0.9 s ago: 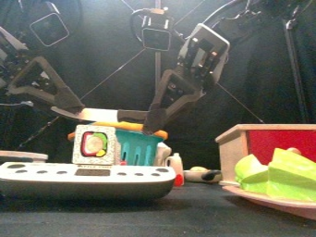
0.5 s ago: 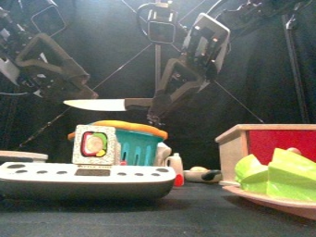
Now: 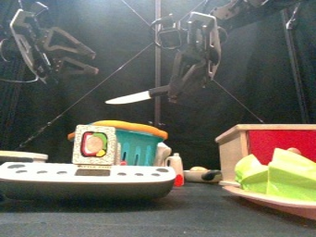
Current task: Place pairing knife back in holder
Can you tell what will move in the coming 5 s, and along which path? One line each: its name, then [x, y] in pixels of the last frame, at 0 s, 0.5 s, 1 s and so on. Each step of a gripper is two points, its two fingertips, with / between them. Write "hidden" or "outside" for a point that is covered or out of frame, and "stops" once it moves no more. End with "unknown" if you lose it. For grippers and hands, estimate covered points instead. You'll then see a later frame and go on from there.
paring knife with black handle: [141, 96] [153, 92] [174, 105] [175, 122] [173, 128] [173, 130] [173, 132] [171, 135] [169, 137] [167, 140] [167, 140]
left gripper: [95, 55]/[98, 72] [95, 62]/[95, 76] [92, 70]/[92, 82] [89, 74]/[89, 86] [88, 77]/[88, 89] [88, 77]/[88, 89] [87, 78]/[87, 90] [87, 79]/[87, 90] stops
right gripper: [171, 102]/[176, 101] [174, 89]/[178, 88] [188, 98]/[192, 97] [187, 113]/[191, 112] [183, 118]/[188, 117] [183, 120]/[188, 119] [184, 122]/[189, 121] [180, 124]/[185, 123] [175, 125]/[180, 123] [169, 126]/[175, 124] [169, 125]/[174, 123]

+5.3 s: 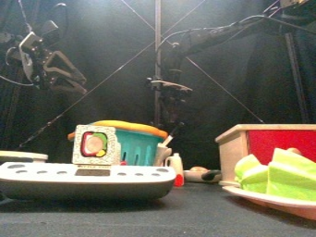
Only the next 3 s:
paring knife with black handle: [168, 140] [168, 140] [168, 140] [168, 140] [166, 141] [163, 145] [159, 148]
right gripper: [169, 123]/[174, 122] [182, 117]/[187, 116] [184, 121]/[189, 120] [181, 123]/[185, 122] [181, 123]/[186, 122] [177, 127]/[182, 126] [173, 130]/[179, 129]

